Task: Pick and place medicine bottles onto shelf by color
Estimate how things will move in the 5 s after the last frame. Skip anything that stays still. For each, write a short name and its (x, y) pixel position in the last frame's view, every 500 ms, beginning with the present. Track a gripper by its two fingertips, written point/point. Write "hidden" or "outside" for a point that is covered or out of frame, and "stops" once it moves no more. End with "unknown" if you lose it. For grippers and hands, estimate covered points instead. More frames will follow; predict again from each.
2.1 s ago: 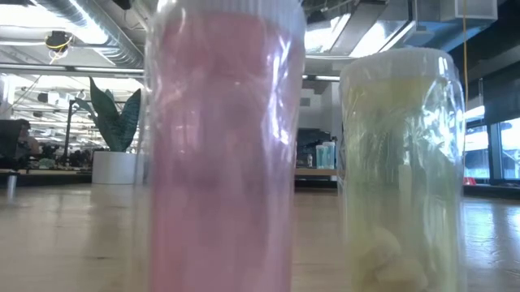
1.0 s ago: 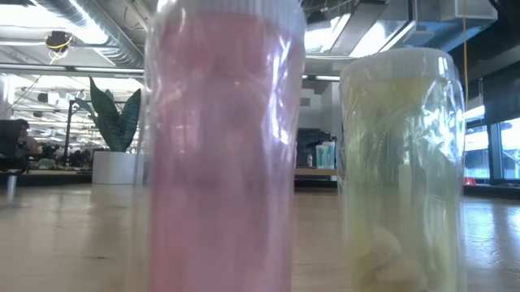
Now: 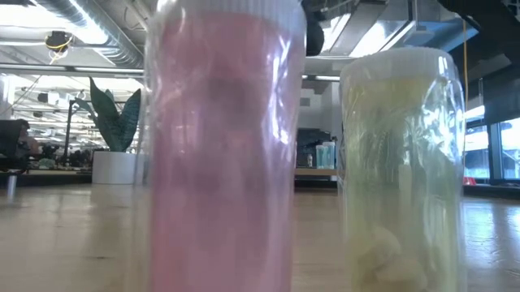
right gripper: (223, 85)/(272, 85) (221, 91)/(270, 91) (221, 94)/(270, 94) (218, 112)/(269, 112) (214, 133)/(266, 133) (216, 147)/(269, 147) (218, 159)/(266, 159) (224, 159)/(255, 159) (216, 149)/(244, 149) (211, 130)/(237, 130) (208, 122)/(232, 122)

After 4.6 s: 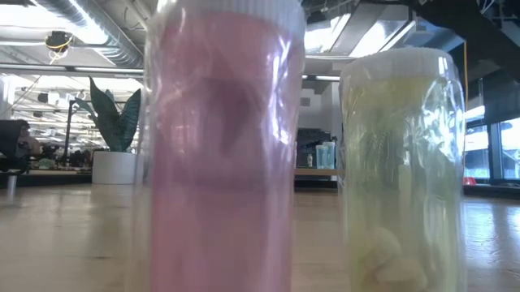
right gripper: (210, 126)/(236, 126) (208, 121)/(231, 121) (206, 116)/(226, 116) (204, 116)/(222, 116) (202, 119)/(219, 119) (200, 122)/(217, 122) (198, 126)/(214, 126) (198, 131)/(214, 131) (196, 143)/(213, 143) (195, 150)/(211, 150) (194, 151)/(212, 151)

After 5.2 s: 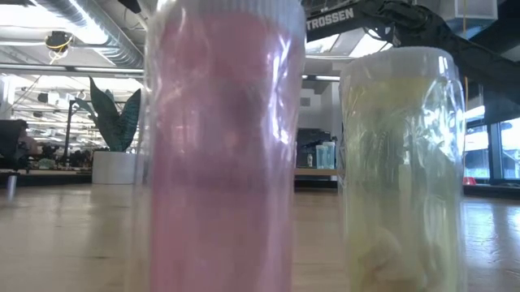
right gripper: (193, 151)/(213, 151) (187, 151)/(219, 151) (187, 149)/(219, 149) (191, 127)/(229, 127) (196, 106)/(239, 106) (199, 85)/(248, 85) outside outside outside outside outside

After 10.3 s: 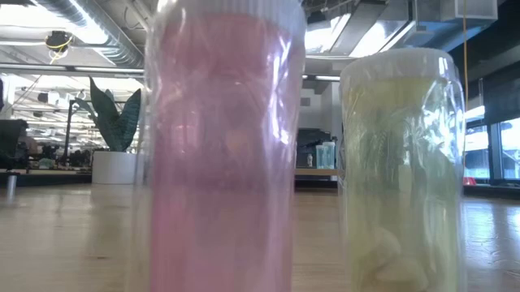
left gripper: outside outside outside outside outside outside outside (229, 115)/(247, 115) (236, 120)/(253, 120) (244, 125)/(260, 125) (252, 130)/(267, 130)

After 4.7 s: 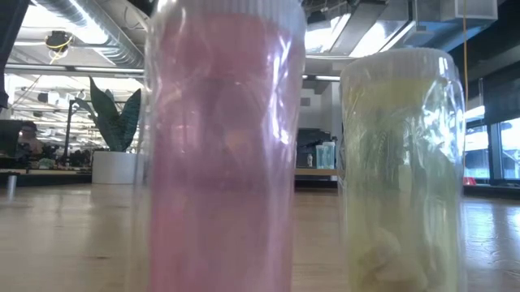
left gripper: (247, 127)/(263, 127) (255, 133)/(270, 133) (257, 137)/(272, 137) (260, 142)/(274, 142) (261, 146)/(275, 146) (262, 148)/(275, 148) stops

